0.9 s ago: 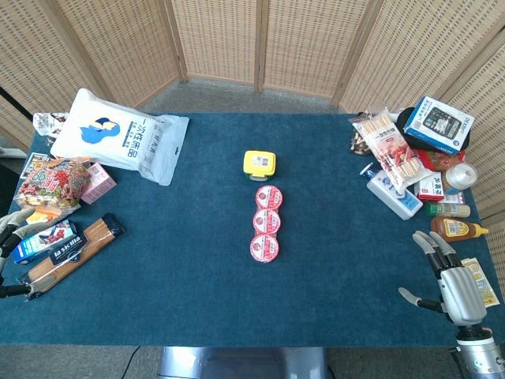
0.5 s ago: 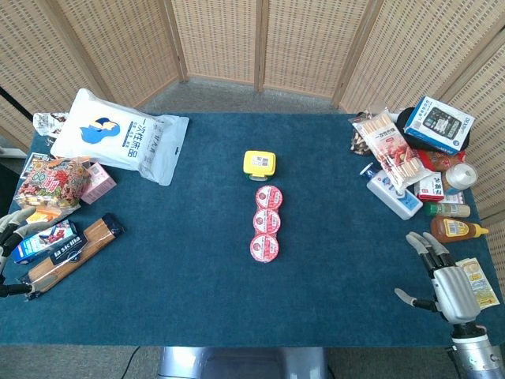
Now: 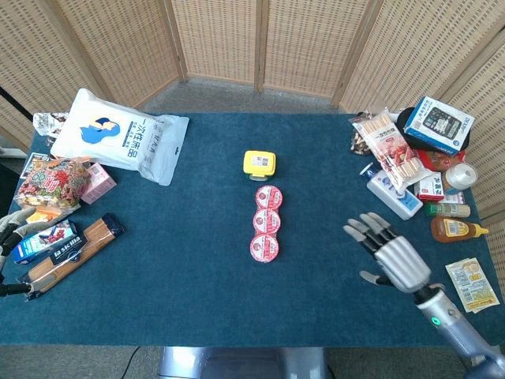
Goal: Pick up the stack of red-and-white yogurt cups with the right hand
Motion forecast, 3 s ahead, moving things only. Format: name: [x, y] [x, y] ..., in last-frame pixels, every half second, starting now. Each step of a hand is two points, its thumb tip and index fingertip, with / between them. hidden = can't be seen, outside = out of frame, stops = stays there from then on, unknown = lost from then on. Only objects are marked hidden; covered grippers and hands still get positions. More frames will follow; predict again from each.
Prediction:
red-and-white yogurt cup pack: [267, 223] [267, 223] [267, 223] [267, 223] [280, 226] [289, 225] [291, 208]
left robot hand: [53, 277]/[49, 224] [55, 272]/[49, 220] [58, 266]/[49, 217] stops
right robot hand: [361, 273]/[345, 227] [325, 257]/[287, 231] [279, 248]/[254, 239] [272, 243]/[246, 236] [284, 249]/[264, 247] [293, 250]/[274, 249] [293, 243]/[272, 242]

